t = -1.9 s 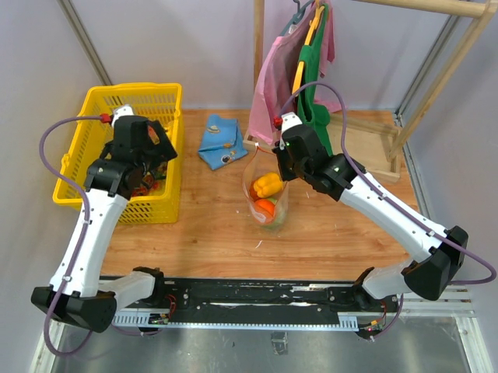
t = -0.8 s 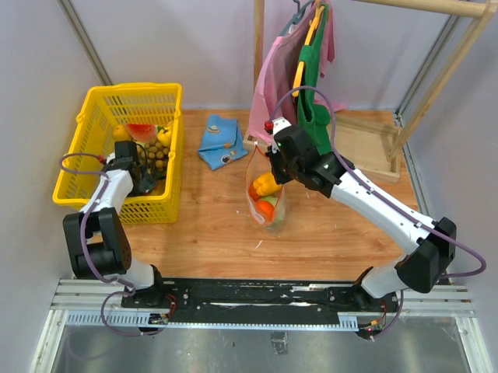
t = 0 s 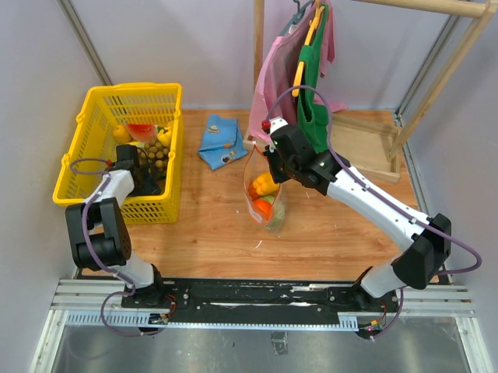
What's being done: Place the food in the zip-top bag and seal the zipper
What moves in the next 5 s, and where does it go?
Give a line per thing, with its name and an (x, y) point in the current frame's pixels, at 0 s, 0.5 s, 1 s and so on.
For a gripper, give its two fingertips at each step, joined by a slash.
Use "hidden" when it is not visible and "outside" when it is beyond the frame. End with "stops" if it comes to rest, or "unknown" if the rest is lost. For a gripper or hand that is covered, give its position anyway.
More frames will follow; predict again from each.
dark grape bunch: (145, 185) (146, 185) (146, 185) (146, 183) (142, 172) (135, 155) (145, 138) (185, 132) (236, 158) (262, 179) (260, 193)
tan longan bunch: (157, 155) (157, 155) (157, 155) (157, 155) (155, 153) (152, 160) (149, 174) (149, 174) hidden (146, 170) (146, 170)
robot's left gripper: (142, 207)/(157, 196) (148, 204)/(163, 193) (148, 203)/(160, 195) (152, 195)/(153, 195) (145, 174)/(146, 174) (129, 152)/(129, 152) (138, 136)/(139, 135) (183, 130)/(183, 130) (235, 154)/(235, 154) (254, 172)/(254, 172) (265, 189)/(265, 189)

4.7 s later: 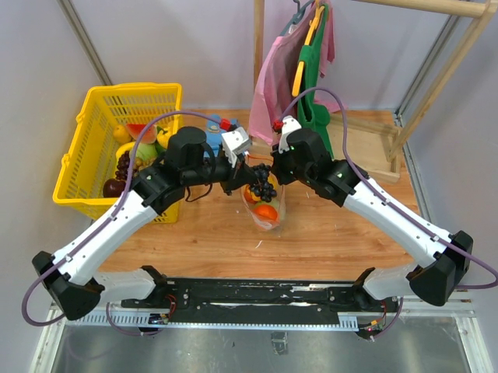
dark grape bunch: (262, 183) (259, 202) (253, 207) (248, 205) (250, 203) (253, 201) (262, 204) (268, 206) (267, 203) stops
yellow bell pepper: (262, 186) (262, 186) (262, 186) (261, 186) (257, 185) (252, 185) (258, 189) (263, 191) (265, 187) stops
orange fruit: (265, 214) (264, 215) (263, 216) (261, 216) (256, 218) (250, 220) (258, 224) (264, 226) (264, 222) (263, 220) (263, 217)
green cabbage: (270, 211) (271, 211) (271, 211) (272, 211) (265, 212) (258, 213) (262, 217) (265, 219) (266, 216) stops
robot's left gripper: (258, 178)/(258, 178) (265, 187)/(268, 192) (258, 176)/(268, 190) (230, 177)/(246, 183) (229, 198)/(230, 198) (248, 185)/(248, 185) (264, 195)/(264, 195) (253, 190)/(253, 190) (249, 194)/(249, 194) (246, 190)/(246, 190) (231, 184)/(246, 185)
robot's right gripper: (272, 169)/(272, 169) (272, 169)/(272, 169) (272, 169)/(272, 169) (272, 169)/(273, 169) (272, 169)/(272, 169) (277, 169)/(278, 169) (276, 172)/(276, 172) (285, 169)/(285, 169) (290, 167)/(290, 167) (287, 168)/(288, 168) (284, 167)/(284, 167)

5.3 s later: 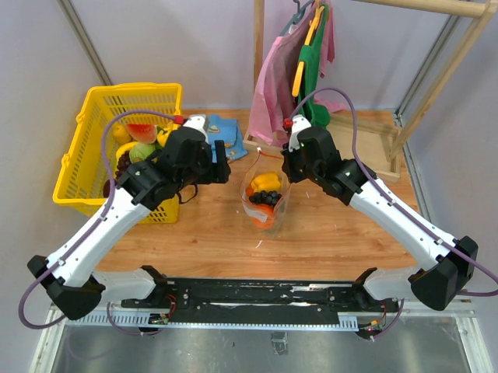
yellow bell pepper: (165, 138) hidden (165, 138) (165, 138) (165, 138) (164, 136) (153, 130) (171, 120) (209, 133) (249, 163) (262, 177)
robot's left gripper: (205, 169)/(229, 169) (142, 155)/(170, 144) (142, 143)/(160, 128) (153, 140)/(170, 127) (164, 144)/(179, 133) (162, 139)/(177, 131) (143, 129)/(161, 121) (148, 114)/(168, 107) (200, 130)/(219, 128) (249, 163)/(266, 171) (256, 171)/(272, 186)
robot's right gripper: (283, 167)/(284, 167) (283, 168)/(283, 168) (281, 168)/(281, 168) (278, 170)/(278, 170) (274, 169)/(275, 169) (273, 167)/(274, 167) stops

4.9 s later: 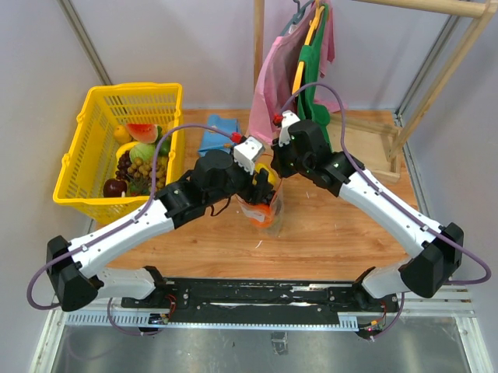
clear zip-top bag: (261, 194) (261, 194) (261, 194) (261, 194) (261, 194) (261, 190) (261, 187) (258, 189) (256, 190) (256, 189) (251, 189)
yellow bell pepper: (262, 176) (263, 181) (262, 185) (258, 186) (254, 186) (256, 186) (255, 187) (250, 189) stops
yellow bell pepper: (260, 183) hidden hidden hidden (264, 180) (259, 178) (258, 176) (259, 176) (257, 178) (248, 179) (239, 182)
green cabbage: (268, 214) (268, 217) (268, 218) (267, 218) (267, 218) (264, 212) (266, 206) (268, 208) (267, 209) (262, 207) (256, 207)
robot's left gripper: (255, 171)/(272, 185) (252, 168)/(267, 185) (251, 166)/(269, 188) (241, 153)/(265, 171) (230, 176)/(247, 182) (253, 175)/(253, 175) (244, 184)/(244, 184) (228, 177)/(241, 177) (237, 166)/(240, 166) (238, 165)/(238, 165) (232, 168)/(232, 168)
robot's right gripper: (272, 164)/(272, 164) (272, 164)/(273, 164) (272, 164)/(273, 164) (272, 164)/(273, 164) (272, 165)/(272, 165) (269, 163)/(270, 163) (268, 157)/(268, 157) (268, 161)/(269, 161) (267, 163)/(267, 162) (264, 169)/(272, 164) (266, 196)/(282, 181)

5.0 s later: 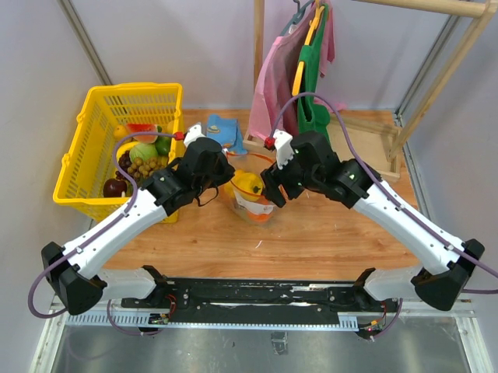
clear zip-top bag: (251, 189) (250, 189) (248, 190) (257, 198) (268, 200) (271, 200) (273, 200) (276, 200) (276, 201) (274, 204) (275, 207)
dark grape bunch: (260, 197) (254, 200) (249, 204) (253, 210) (266, 213) (271, 213) (273, 214) (276, 214) (276, 215) (275, 211) (281, 204)
yellow bell pepper: (250, 186) (241, 189) (233, 192) (237, 200) (249, 203) (254, 204) (256, 204) (259, 205) (258, 206) (253, 208) (251, 209)
yellow bell pepper: (239, 182) (243, 182) (247, 183) (252, 188) (264, 191) (268, 191) (272, 193) (274, 192) (273, 195) (270, 201) (269, 207)
orange fruit: (260, 211) (261, 211) (261, 211) (274, 210) (289, 209) (293, 209) (296, 210) (299, 208) (299, 208) (294, 212) (291, 217)
green cabbage: (256, 207) (255, 209) (254, 210) (263, 215) (277, 215) (282, 215) (285, 215) (287, 215) (286, 215) (282, 217) (280, 219)
small orange pumpkin: (231, 194) (230, 197) (228, 199) (235, 211) (248, 217) (253, 217) (255, 217) (259, 217) (258, 218) (253, 218) (251, 217)
robot's left gripper: (232, 168)/(232, 168) (232, 168)/(232, 168) (227, 169)/(228, 169) (204, 167)/(223, 165) (205, 178)/(230, 191) (215, 180)/(233, 200) (229, 180)/(241, 201) (241, 192)/(242, 192) (239, 194)/(239, 194) stops
robot's right gripper: (266, 196)/(281, 181) (268, 209)/(281, 193) (277, 194)/(277, 194) (293, 193)/(293, 192) (302, 187)/(302, 187) (306, 187)/(306, 187) (308, 188)/(308, 188) (311, 186)/(311, 186) (311, 186)/(313, 181) (271, 190)/(276, 173) (232, 196)/(233, 184)

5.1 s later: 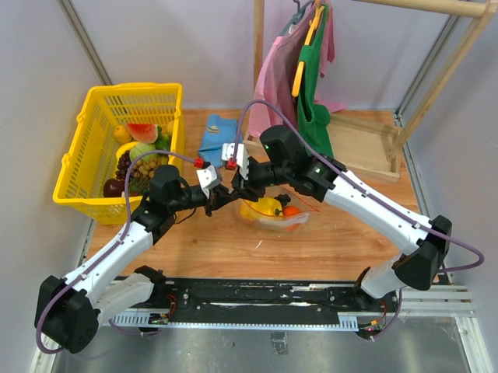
clear zip-top bag: (275, 207) (275, 209) (275, 209) (273, 207) (270, 205) (267, 204) (264, 205) (264, 205) stops
dark grape bunch: (281, 204) (280, 204) (281, 204) (273, 211) (264, 217) (262, 216) (260, 216) (260, 215) (259, 209) (258, 198) (261, 200)
yellow bell pepper: (251, 209) (250, 210) (250, 209) (249, 208) (246, 207) (244, 207) (241, 209) (241, 209) (239, 204) (239, 200) (241, 203)
yellow bell pepper: (269, 207) (268, 207) (268, 206) (268, 203) (265, 199) (261, 196) (257, 195) (256, 196) (254, 188) (253, 180) (255, 183)
orange fruit: (291, 217) (290, 217) (291, 217) (291, 216) (289, 213) (287, 211) (284, 211) (284, 208) (281, 202) (279, 194) (281, 195)
green cabbage: (280, 219) (280, 220) (279, 220) (277, 220) (275, 218) (272, 219) (270, 220) (270, 219) (268, 216) (268, 213) (272, 216)
small orange pumpkin: (251, 217) (250, 217) (249, 218) (248, 219) (246, 219) (244, 220) (241, 223) (242, 223) (240, 221) (242, 220) (245, 223)
robot's left gripper: (239, 197)/(239, 197) (239, 198)/(239, 198) (239, 198)/(239, 198) (239, 194)/(239, 194) (236, 188)/(236, 188) (230, 185)/(230, 185) (225, 187)/(225, 187) (225, 189)/(225, 189) (226, 187)/(226, 187) (233, 185)/(233, 185) (226, 188)/(237, 190)
robot's right gripper: (230, 196)/(231, 185) (229, 197)/(230, 192) (232, 193)/(232, 192) (248, 190)/(248, 189) (267, 186)/(268, 185) (283, 185)/(283, 183) (297, 183)/(298, 182) (313, 179)/(314, 178) (307, 176)/(308, 176) (295, 178)/(296, 178) (303, 185)/(311, 184)

